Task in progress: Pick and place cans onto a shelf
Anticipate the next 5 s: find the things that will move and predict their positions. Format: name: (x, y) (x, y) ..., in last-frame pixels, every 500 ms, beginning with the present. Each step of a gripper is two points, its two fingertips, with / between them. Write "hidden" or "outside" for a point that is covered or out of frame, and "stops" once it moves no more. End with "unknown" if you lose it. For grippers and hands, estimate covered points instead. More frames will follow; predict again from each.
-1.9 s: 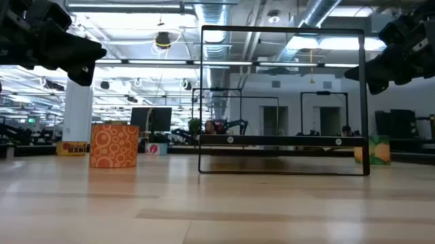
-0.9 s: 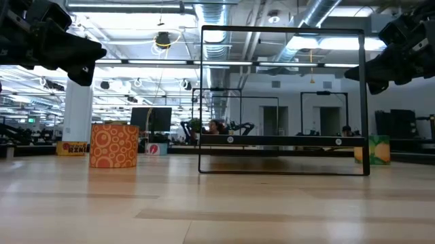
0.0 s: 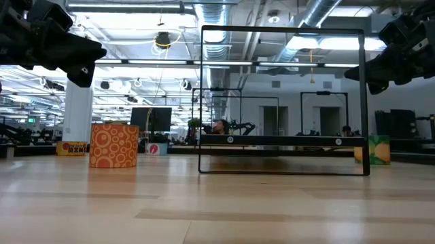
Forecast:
robot's left gripper: (105, 53)/(101, 49) (104, 53)/(101, 49) (114, 57)/(112, 54) (118, 63)/(118, 59) (118, 61)/(117, 58) outside outside outside outside (137, 31)/(139, 32) (126, 84)/(127, 85)
robot's right gripper: (346, 75)/(345, 76) (346, 75)/(345, 76) (344, 70)/(343, 71) (341, 74)/(341, 76) (339, 77)/(338, 78) (347, 8)/(346, 10) outside outside (331, 3)/(331, 4) (316, 41)/(317, 41) (316, 47)/(316, 47)

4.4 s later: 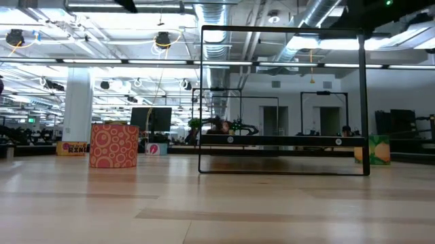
orange and yellow fruit can: (116, 139) (116, 139) (116, 139) (116, 139) (115, 139) (114, 135) (118, 120) (164, 97) (203, 103) (216, 116) (224, 119)
robot's left gripper: (136, 15)/(137, 16) (129, 77)/(130, 77) (124, 110)/(125, 110) (120, 118)/(122, 120) (119, 119)/(122, 121) (116, 124)/(117, 125) (118, 104)/(118, 104) (163, 72)/(163, 72) (198, 86)/(198, 86) (218, 99)/(218, 99) (222, 101)/(222, 101)
robot's right gripper: (318, 37)/(318, 38) (316, 46)/(316, 46) (317, 52)/(317, 53) (316, 57)/(317, 57) (315, 67)/(316, 68) (315, 67)/(315, 68) (315, 68)/(315, 68) (315, 68)/(315, 68) (314, 66)/(314, 66) (314, 65)/(315, 66) (314, 61)/(315, 61)

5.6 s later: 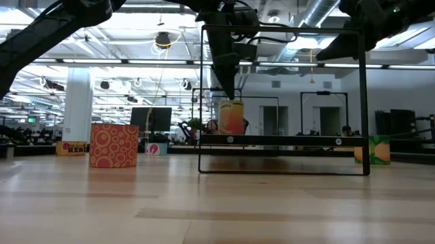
blue tomato can: hidden hidden hidden hidden hidden hidden (73, 128) (112, 131) (112, 131) (112, 131) (118, 126)
orange circle-patterned cylinder: (113, 146) (113, 146) (113, 146) (113, 146) (113, 146) (113, 146) (129, 146) (153, 146) stops
robot's left gripper: (231, 99)/(231, 99) (219, 83)/(219, 83) (160, 27)/(158, 21) outside outside outside (64, 137)/(68, 138) (113, 53)/(115, 50) (123, 74)/(124, 72) (124, 92)/(125, 90) (126, 107)/(128, 107)
robot's right gripper: (316, 57)/(315, 58) (317, 61)/(317, 61) (330, 79)/(330, 79) (331, 74)/(331, 75) (335, 79)/(335, 79) (337, 81)/(337, 81) stops

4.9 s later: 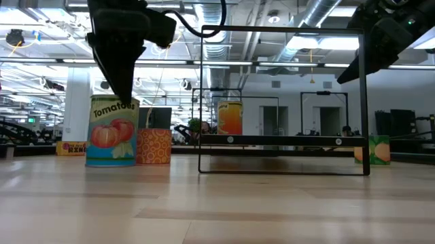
blue tomato can: (113, 131) (137, 106) (182, 91) (224, 99) (241, 111) (245, 113) (246, 113) (256, 116) stops
orange circle-patterned cylinder: (153, 146) (164, 145) (170, 146) stops
robot's left gripper: (124, 105)/(125, 106) (133, 99)/(133, 99) (190, 50)/(190, 50) (226, 77)/(226, 77) (245, 83)/(245, 83) (243, 71)/(245, 68) (230, 106)/(230, 106) (256, 102)/(256, 102) (213, 87)/(213, 87) (166, 83)/(166, 83) (153, 102)/(153, 102)
robot's right gripper: (337, 81)/(337, 82) (337, 81)/(337, 82) (337, 81)/(337, 82) (336, 80)/(336, 81) (335, 79)/(335, 80) (336, 79)/(336, 80) (336, 79)/(336, 80) (336, 79)/(336, 80) (321, 66)/(320, 66) (283, 66)/(283, 66) (250, 85)/(250, 85)

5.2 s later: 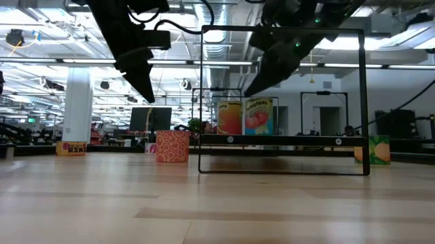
robot's right gripper: (245, 95)/(244, 96) (250, 108)/(250, 108) (255, 111)/(255, 111) (257, 112)/(257, 112) (291, 74)/(291, 74) (392, 59)/(391, 60) outside outside outside outside outside

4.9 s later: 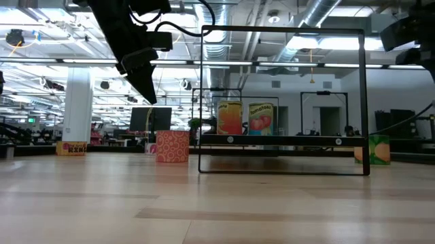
green and yellow can: hidden (385, 98) (310, 108) (278, 113) (273, 115) (273, 115) (273, 115) (269, 116) stops
robot's left gripper: (154, 103)/(154, 103) (155, 103)/(155, 103) (155, 103)/(155, 103) (154, 103)/(154, 103) (154, 104)/(154, 104) (150, 105)/(150, 105) (150, 105)/(150, 105) (150, 105)/(150, 105) (141, 107)/(141, 107) (159, 109)/(159, 109) (157, 134)/(157, 134)
robot's right gripper: outside (375, 60)/(375, 60) (308, 84)/(308, 84) (274, 96)/(274, 96) (274, 101)/(274, 101) (285, 78)/(285, 79) (294, 101)/(293, 101) (284, 102)/(284, 102) (341, 64)/(340, 64) (376, 73)/(376, 73) (379, 82)/(379, 82)

